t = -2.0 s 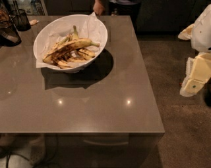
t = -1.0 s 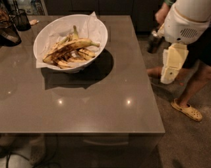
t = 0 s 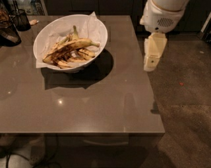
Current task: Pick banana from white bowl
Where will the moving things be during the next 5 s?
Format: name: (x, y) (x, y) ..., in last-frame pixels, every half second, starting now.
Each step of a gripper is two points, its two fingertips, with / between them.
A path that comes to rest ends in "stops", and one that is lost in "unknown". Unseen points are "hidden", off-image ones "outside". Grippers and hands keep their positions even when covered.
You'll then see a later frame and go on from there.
robot gripper: (149, 70)/(141, 23) (137, 62)/(127, 16) (125, 54)/(113, 10) (111, 46)/(97, 4) (94, 37)/(77, 1) (92, 39)/(72, 1) (91, 43)/(72, 6) (89, 44)/(69, 7) (86, 43)/(68, 8) (83, 42)/(68, 12) (80, 41)/(68, 16)

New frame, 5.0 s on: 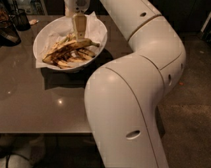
robot gripper: (80, 41)/(68, 16) (82, 43)/(70, 21) (82, 44)/(73, 23) (81, 43)/(73, 25) (76, 42)/(69, 24) (71, 45)/(66, 27) (68, 49)/(66, 30) (68, 52)/(65, 33) (67, 54)/(65, 35) (68, 56)/(65, 37) (68, 55)/(66, 40)

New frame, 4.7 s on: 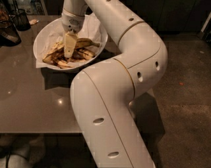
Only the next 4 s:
large brown-spotted banana: (69, 48) (69, 48) (69, 47) (69, 46) (70, 44) (71, 41) (71, 41) (70, 44) (70, 54)
robot gripper: (68, 57)/(66, 37) (67, 55)/(66, 42) (67, 52)/(66, 42) (67, 51)/(67, 41) (68, 48)/(67, 38) (69, 46)/(68, 36) (68, 46)/(68, 35) (67, 50)/(67, 39) (67, 60)/(67, 48)

